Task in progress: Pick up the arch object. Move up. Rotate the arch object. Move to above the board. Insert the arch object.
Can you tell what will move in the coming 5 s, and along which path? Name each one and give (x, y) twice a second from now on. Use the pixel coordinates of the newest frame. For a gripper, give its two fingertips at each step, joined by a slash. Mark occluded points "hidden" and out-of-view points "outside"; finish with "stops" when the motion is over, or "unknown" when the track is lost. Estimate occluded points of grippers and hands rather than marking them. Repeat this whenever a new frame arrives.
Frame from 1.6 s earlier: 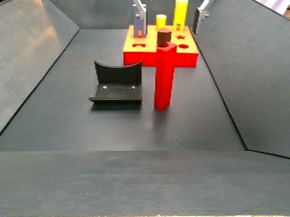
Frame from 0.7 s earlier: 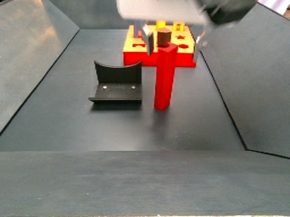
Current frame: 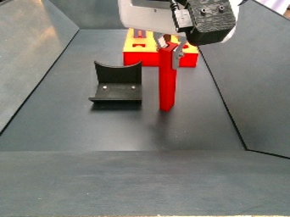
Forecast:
red arch peg: (168, 77) (167, 77) (167, 77) (175, 51) (183, 25) (185, 19) (186, 18) (188, 19) (185, 33) (181, 57) (180, 63)
gripper: (159, 63)/(181, 69) (161, 64)/(177, 68) (161, 64)/(177, 68) (163, 46)/(181, 50) (177, 13)/(195, 16) outside/(200, 0) outside outside (178, 21)/(196, 21) (175, 48)/(191, 47) (163, 47)/(199, 47)

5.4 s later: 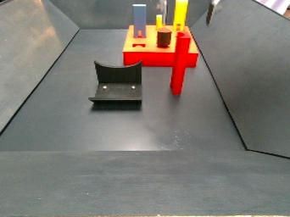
red arch peg: (180, 63) (180, 63) (180, 63) (180, 63) (180, 63) (180, 63) (183, 61) (185, 60) (194, 47) (210, 24) (223, 1)
gripper: (166, 24)/(204, 25) (168, 20)/(208, 24) (170, 19)/(206, 27) (174, 17)/(202, 29) (179, 16)/(197, 30) (184, 17)/(192, 31) (181, 38)/(188, 54) (181, 51)/(184, 58) (196, 32)/(201, 38) (212, 2)/(220, 6) outside

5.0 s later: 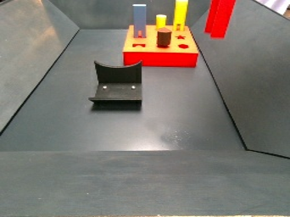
red arch peg: (223, 1) (214, 0) hidden hidden hidden hidden (155, 0) (144, 3) (139, 18) (138, 22) (143, 29)
gripper: outside outside outside outside outside outside outside outside (133, 6)/(146, 6) (131, 9)/(144, 9) (138, 22)/(150, 22)

